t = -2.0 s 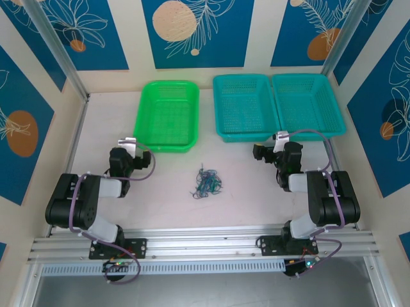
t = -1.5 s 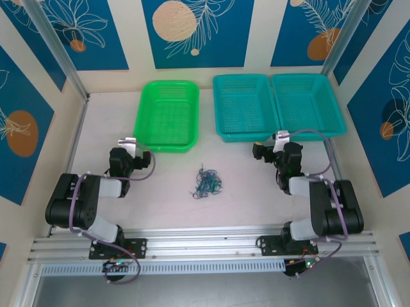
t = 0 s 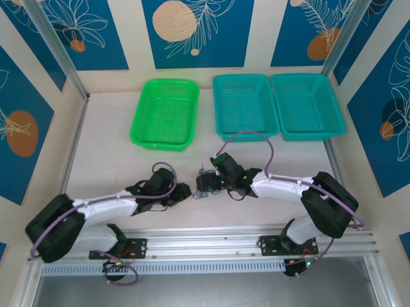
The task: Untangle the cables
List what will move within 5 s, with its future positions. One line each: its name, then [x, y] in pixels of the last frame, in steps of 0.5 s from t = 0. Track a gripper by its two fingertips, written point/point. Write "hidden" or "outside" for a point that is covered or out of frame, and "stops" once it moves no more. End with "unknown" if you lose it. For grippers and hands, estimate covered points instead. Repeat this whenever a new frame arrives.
short blue cable: [205, 186] [204, 186] [186, 180] [140, 164] [168, 165] [166, 133] [166, 124] stops
short blue cable: [208, 182] [208, 181] [220, 178] [249, 171] [233, 170] [231, 170] [229, 169] [220, 166] [218, 167] [217, 168] [215, 168]
long blue cable: [208, 180] [208, 180] [220, 176] [249, 169] [233, 168] [231, 168] [228, 167] [219, 163] [218, 165] [218, 167] [226, 170]
long dark purple cable: [207, 183] [207, 183] [218, 179] [245, 174] [230, 173] [228, 173] [226, 173] [217, 169] [216, 170] [216, 170] [223, 173]
tangle of green and dark cables: [208, 183] [208, 182] [221, 178] [250, 172] [234, 171] [232, 171] [230, 170] [221, 166] [219, 168] [219, 169] [226, 171]
robot's left gripper: [184, 196]/[190, 193] [191, 192]/[193, 191] [169, 176]/[169, 176] [146, 180]/[146, 180] [151, 151]/[151, 151] [153, 99]/[153, 99] [149, 101]/[162, 98] [177, 146]/[186, 151] [206, 176]/[213, 181] [212, 168]/[218, 173] [212, 170]/[212, 170]
robot's right gripper: [200, 182]/[219, 178] [200, 180]/[217, 178] [230, 169]/[234, 170] [251, 167]/[252, 167] [233, 164]/[234, 165] [231, 164]/[232, 165] [230, 166]/[231, 166] [222, 160]/[223, 161] [217, 158]/[218, 159] [216, 164]/[217, 165] [220, 163]/[221, 164]

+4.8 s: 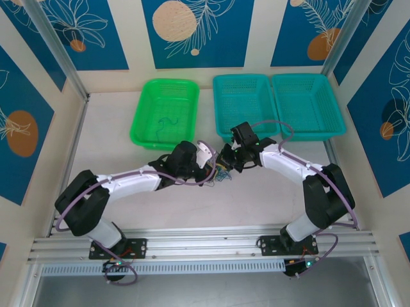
short blue cable: [217, 168] [212, 168] [183, 154] [163, 122] [161, 128] [160, 131] stops
long blue cable: [219, 168] [236, 175] [239, 175] [221, 173] [219, 169] [213, 168] [203, 172] stops
long dark purple cable: [216, 171] [234, 176] [237, 177] [220, 176] [218, 172] [212, 172] [202, 176] [200, 176] [198, 178] stops
tangle of green and dark cables: [219, 169] [236, 175] [239, 176] [223, 175] [221, 172] [215, 171] [204, 176] [202, 178] [201, 180] stops
robot's left gripper: [216, 172]/[216, 172] [203, 164]/[203, 164] [180, 159]/[180, 159] [154, 115]/[154, 115] [155, 111]/[160, 110] [182, 131]/[186, 133] [189, 165]/[199, 169] [194, 167]/[194, 167] [193, 171]/[193, 171] stops
robot's right gripper: [217, 164]/[218, 164] [241, 169]/[244, 172] [241, 170]/[244, 171] [225, 168]/[227, 168] [223, 162]/[225, 163] [217, 161]/[219, 161] [200, 167]/[202, 167] [203, 164]/[213, 165] [218, 179]/[226, 180] [205, 170]/[212, 170] [204, 170]/[205, 170]

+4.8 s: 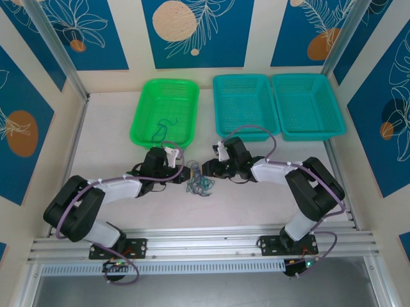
long blue cable: [199, 176] [206, 172] [250, 158] [222, 151] [199, 144] [180, 138] [164, 132] stops
long dark purple cable: [198, 179] [195, 178] [183, 178] [182, 177] [182, 176] [182, 176] [181, 176] [181, 176] [181, 176] [180, 176] [194, 168]
tangle of green and dark cables: [201, 181] [197, 180] [186, 180] [185, 180] [184, 180] [184, 180] [184, 180] [184, 180] [184, 180] [183, 180] [222, 172]
robot's left gripper: [192, 173]/[192, 173] [186, 174]/[186, 174] [174, 176]/[174, 176] [162, 166]/[177, 166] [149, 157]/[165, 159] [145, 163]/[163, 164] [149, 167]/[167, 166] [156, 172]/[169, 171] [157, 173]/[167, 171] [170, 166]/[170, 166] [160, 162]/[160, 162]
robot's right gripper: [202, 171]/[207, 171] [217, 166]/[217, 166] [256, 156]/[256, 156] [240, 149]/[240, 150] [187, 115]/[187, 115] [166, 115]/[167, 115] [175, 120]/[182, 119] [203, 162]/[210, 160] [185, 179]/[199, 177] [190, 177]/[194, 177] [236, 170]/[236, 170]

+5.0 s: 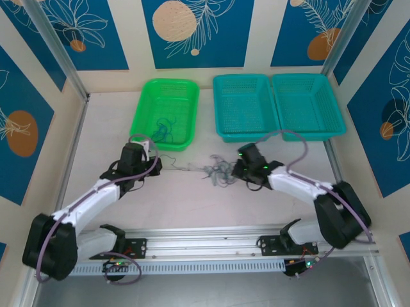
long dark purple cable: [194, 168] [195, 173] [193, 176] [192, 184] [195, 187] [197, 187] [198, 185] [200, 182] [194, 179] [188, 175] [186, 176]
tangle of green and dark cables: [222, 172] [238, 174] [249, 179] [255, 182] [249, 180] [249, 178] [248, 180] [247, 182] [255, 179] [264, 175] [265, 174]
robot's left gripper: [160, 162]/[160, 162] [161, 163]/[161, 163] [153, 164]/[153, 164] [141, 177]/[145, 176] [178, 162]/[188, 168] [220, 177]/[226, 186] [228, 186]/[228, 186] [232, 177]/[232, 177] [177, 151]/[177, 151] [191, 162]/[191, 162] [158, 183]/[172, 183]
robot's right gripper: [237, 170]/[238, 170] [238, 168]/[250, 171] [227, 165]/[240, 167] [243, 170]/[254, 174] [233, 166]/[245, 169] [240, 156]/[252, 161] [242, 162]/[257, 169] [246, 178]/[251, 181] [273, 173]/[273, 174] [273, 173]/[273, 174] [269, 171]/[270, 172]

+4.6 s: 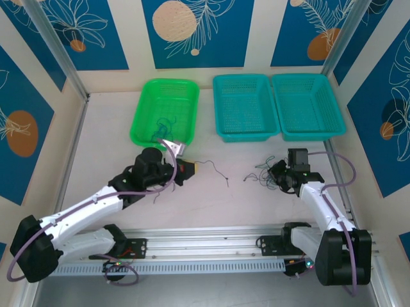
long dark purple cable: [186, 175] [186, 177] [186, 179] [185, 182] [200, 138] [218, 101] [233, 88] [233, 116] [235, 120] [236, 123] [237, 124]
robot's left gripper: [197, 165]/[197, 165] [151, 184]/[172, 183] [155, 182]/[177, 181] [170, 183]/[171, 183] [197, 103]/[198, 103] [221, 29]/[221, 29] [230, 40]/[230, 40] [234, 93]/[237, 94] [228, 93]/[247, 100] [228, 89]/[242, 95] [228, 114]/[247, 121]
robot's right gripper: [272, 173]/[272, 173] [268, 171]/[269, 172] [266, 171]/[267, 173] [265, 170]/[267, 172] [265, 171]/[266, 173] [265, 170]/[267, 172] [265, 171]/[267, 173] [266, 172]/[268, 174] [266, 172]/[268, 174] [265, 171]/[267, 173] [252, 164]/[269, 175]

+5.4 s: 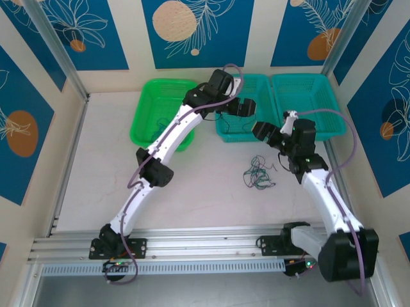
tangle of green and dark cables: [259, 173] [259, 173] [259, 173] [259, 173] [259, 173] [259, 173] [259, 173] [256, 174] [251, 175] [246, 174] [249, 172]
robot's left gripper: [233, 106]/[253, 109] [238, 101]/[256, 99] [238, 99]/[256, 97] [237, 99]/[255, 96] [231, 99]/[249, 98] [190, 92]/[213, 96] [181, 155]/[199, 160] [226, 179]/[239, 185] [236, 176]/[247, 181] [228, 182]/[237, 183] [242, 183]/[247, 184]
robot's right gripper: [256, 125]/[270, 131] [241, 105]/[246, 113] [237, 102]/[238, 111] [229, 105]/[229, 106] [252, 101]/[252, 101] [245, 102]/[260, 112] [262, 141]/[279, 153] [261, 178]/[263, 180] [253, 177]/[253, 177] stops

